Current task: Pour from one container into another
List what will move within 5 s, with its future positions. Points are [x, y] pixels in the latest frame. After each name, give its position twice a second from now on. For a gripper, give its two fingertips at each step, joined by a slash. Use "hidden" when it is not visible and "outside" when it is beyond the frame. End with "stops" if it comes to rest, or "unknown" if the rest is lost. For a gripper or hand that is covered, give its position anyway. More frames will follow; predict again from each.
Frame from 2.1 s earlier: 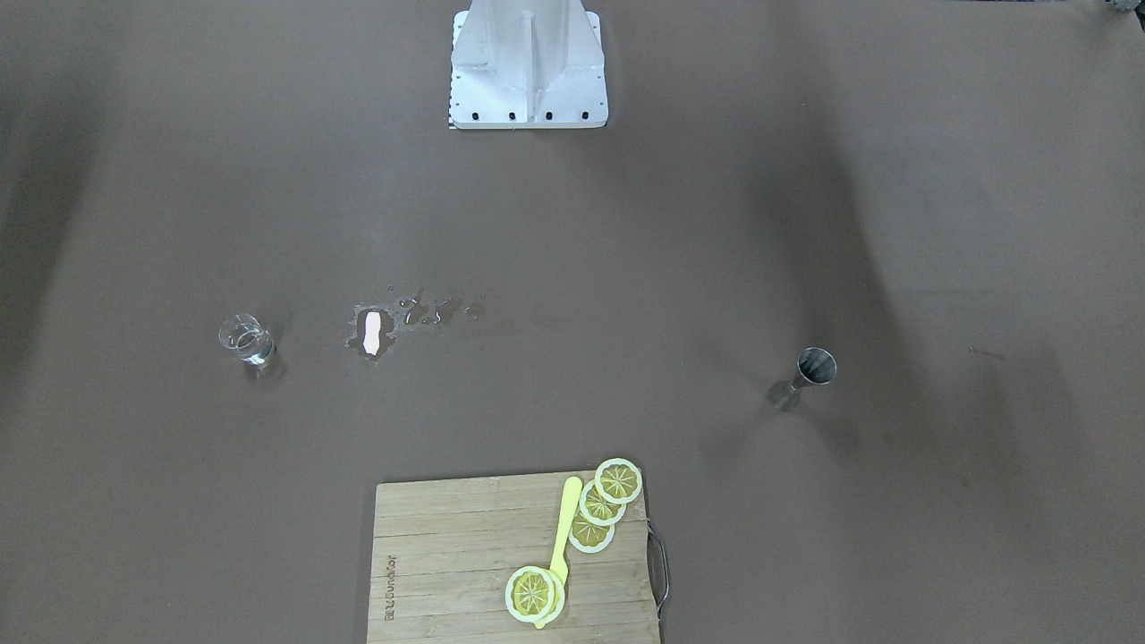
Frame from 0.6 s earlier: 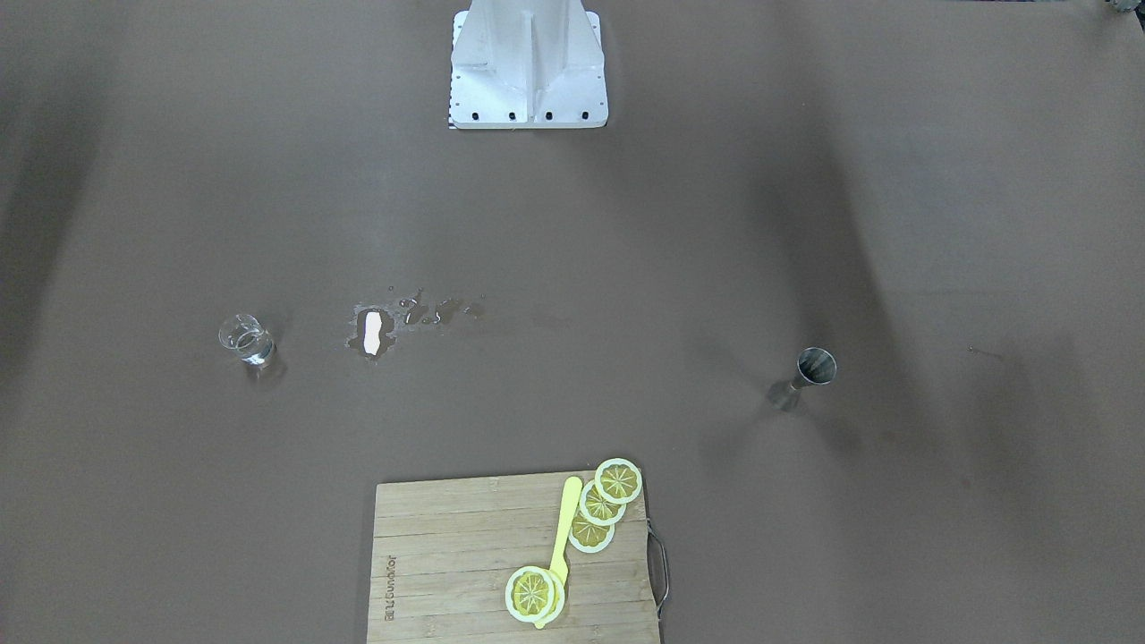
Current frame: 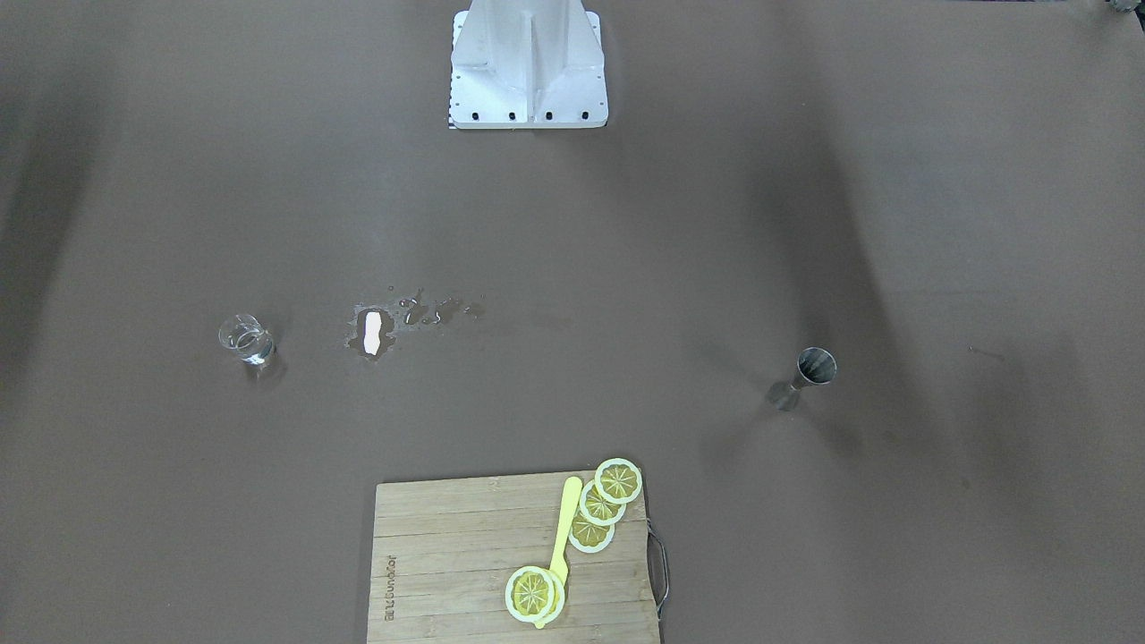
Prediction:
robot's left gripper: outside outside outside outside outside outside outside/[1116, 237] [1001, 247]/[948, 282] [894, 255]/[837, 285] [824, 251]/[766, 275] [800, 261]/[743, 281]
robot's right gripper: outside outside outside outside outside outside outside [16, 257]/outside [54, 255]/[7, 316] [107, 252]/[66, 318] [146, 253]/[112, 315]

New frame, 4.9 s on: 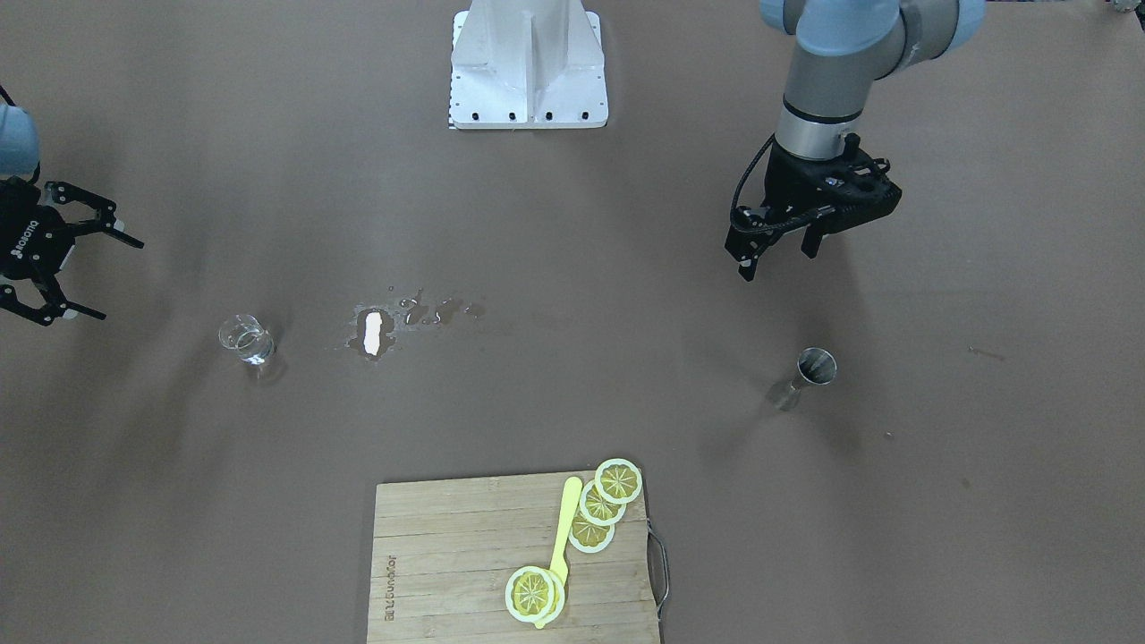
robot's left gripper: [805, 258]/[747, 278] [799, 272]/[739, 290] [790, 311]/[731, 324] [809, 328]/[750, 342] [815, 338]/[757, 355] [819, 347]/[763, 365] [821, 356]/[767, 373] [836, 360]/[780, 379] [829, 367]/[774, 386] [825, 375]/[771, 394] [828, 378]/[776, 397]
robot's right gripper: [140, 249]/[105, 313] [155, 264]/[123, 323] [192, 273]/[160, 330] [217, 297]/[182, 351] [230, 312]/[195, 366] [239, 319]/[205, 373] [252, 321]/[220, 374] [262, 325]/[231, 376] stops

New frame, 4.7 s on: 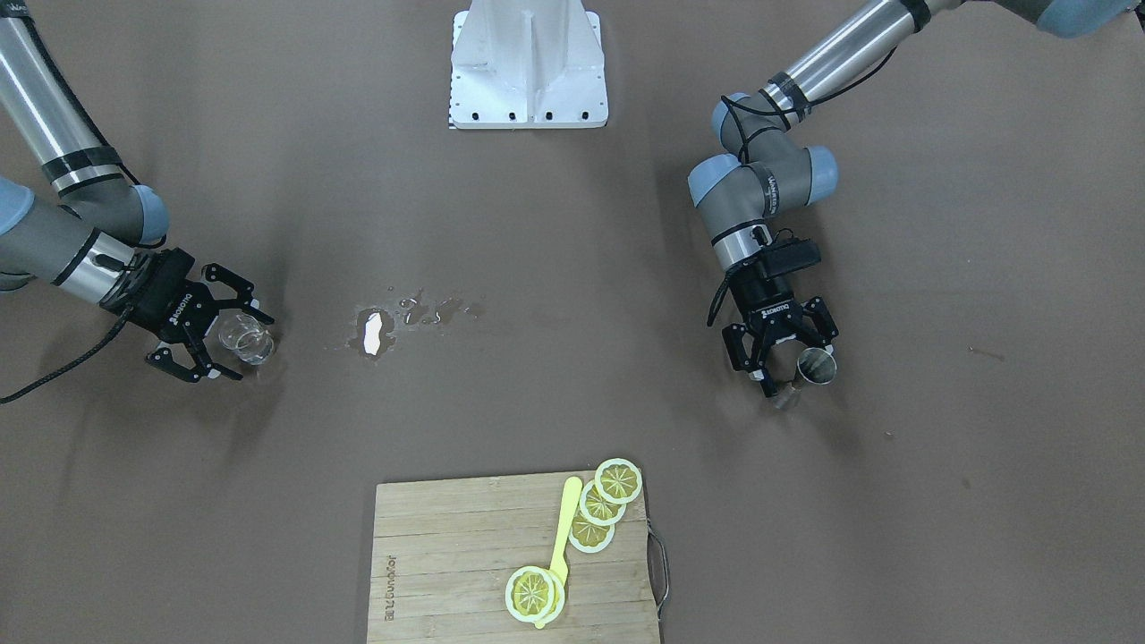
steel double-cone jigger: [803, 379] [803, 379] [803, 379] [803, 379] [803, 379] [803, 379] [804, 379] [806, 380] [801, 384] [788, 389] [733, 376]
robot's left gripper: [828, 377]/[775, 396] [827, 378]/[775, 397] [821, 380]/[776, 397] [820, 384]/[783, 398] [821, 386]/[786, 399] [822, 387]/[788, 400] [818, 390]/[788, 401] [815, 394]/[796, 402] [818, 399]/[803, 404] [797, 402]/[780, 406] [738, 396]/[721, 396]
robot's right gripper: [270, 326]/[240, 377] [269, 325]/[240, 375] [267, 317]/[239, 368] [264, 310]/[237, 361] [255, 308]/[229, 359] [254, 306]/[229, 358] [248, 310]/[224, 363] [249, 318]/[225, 371] [257, 317]/[234, 370] stops

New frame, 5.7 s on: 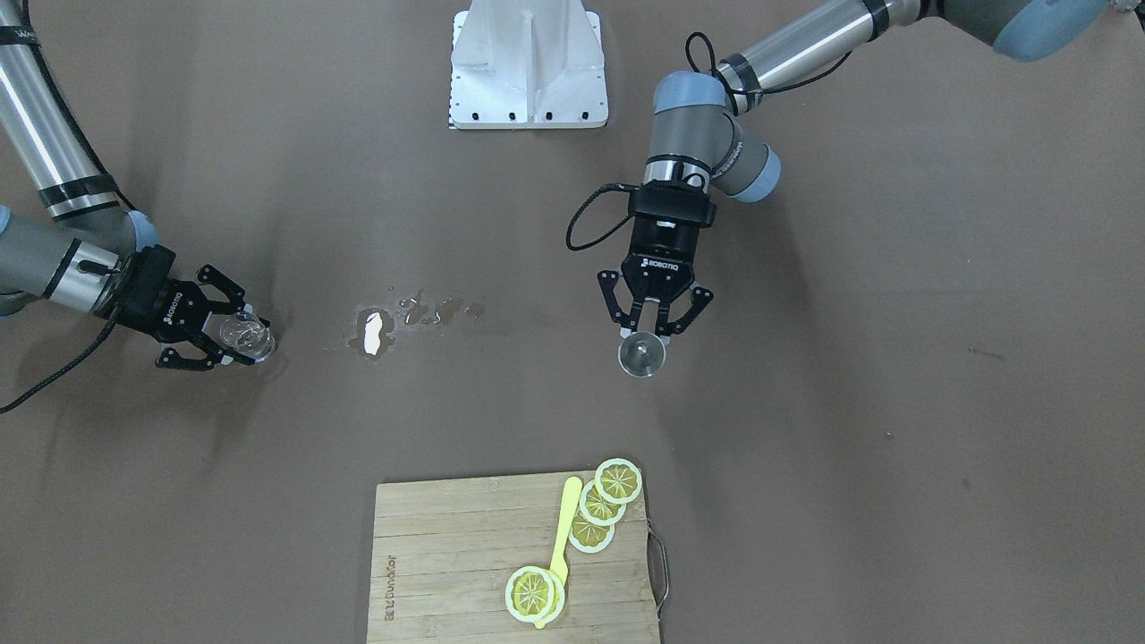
small clear glass cup: [247, 338] [244, 341] [247, 337] [252, 329] [266, 311] [293, 278] [318, 261] [342, 250] [367, 240] [393, 228] [419, 215]
steel double-cone jigger: [642, 351] [556, 292] [518, 260] [511, 246] [505, 236] [502, 232] [504, 228] [509, 225] stops
robot's left gripper: [633, 360]/[616, 356] [544, 297]/[530, 290] [514, 275]/[501, 266] [510, 266]/[498, 256] [509, 262]/[497, 252] [504, 256]/[493, 246] [513, 253]/[504, 243] stops
robot's right gripper: [266, 329]/[254, 360] [262, 331]/[249, 362] [257, 328]/[244, 360] [274, 324]/[262, 357] [282, 307]/[272, 343] [309, 274]/[304, 310] [338, 244]/[339, 281] [361, 237]/[364, 275] [381, 237]/[385, 274] [398, 229]/[402, 266] [425, 223]/[429, 259]

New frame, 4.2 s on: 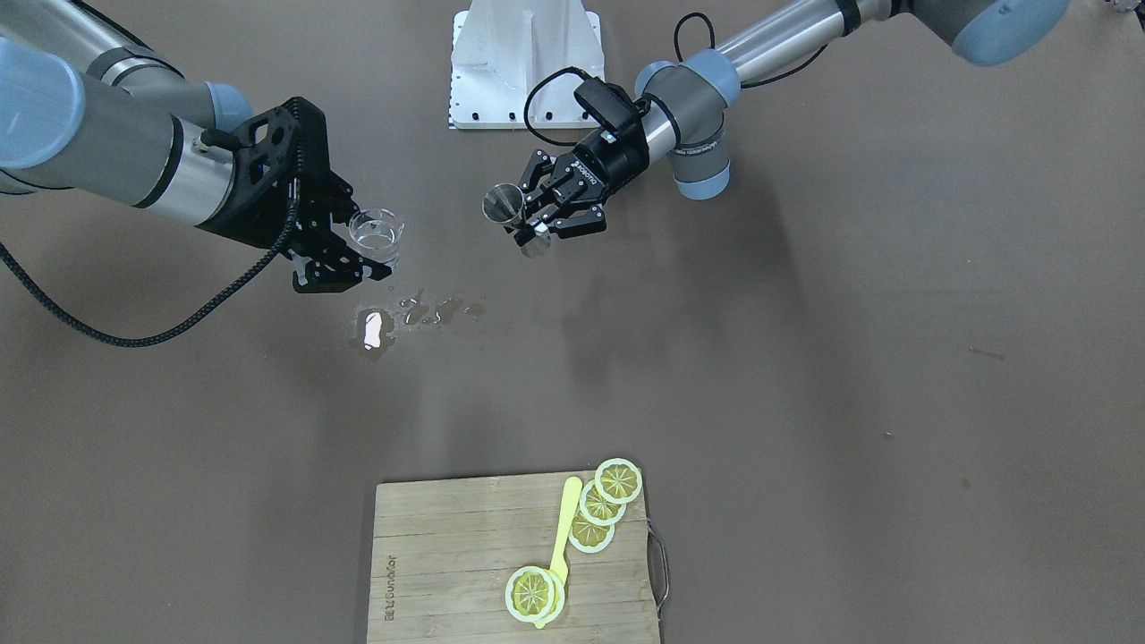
small clear glass cup: [376, 236] [402, 223] [428, 210] [446, 201] [455, 196] [464, 191] [467, 193] [467, 197] [474, 207] stops
steel double-cone jigger: [515, 220] [517, 222] [518, 224] [520, 228] [523, 232] [525, 237] stops
robot's right gripper: [386, 234]/[391, 271] [407, 229]/[411, 266] [433, 216]/[437, 252] [442, 203]/[446, 239] [451, 194]/[455, 229] [460, 192]/[464, 227] [460, 197]/[463, 232] [460, 202]/[462, 237] [463, 204]/[465, 239] [465, 208]/[466, 243] [473, 217]/[474, 253]

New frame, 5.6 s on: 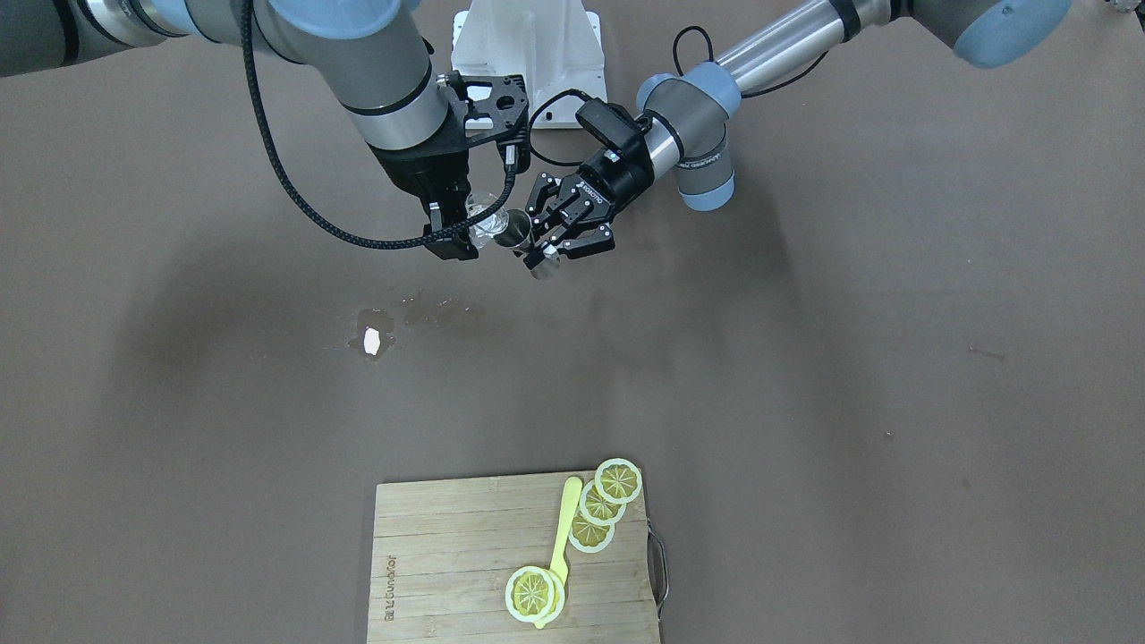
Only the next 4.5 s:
small clear glass cup: [478, 220] [477, 218] [476, 216] [475, 216] [469, 222] [463, 227] [467, 236] stops

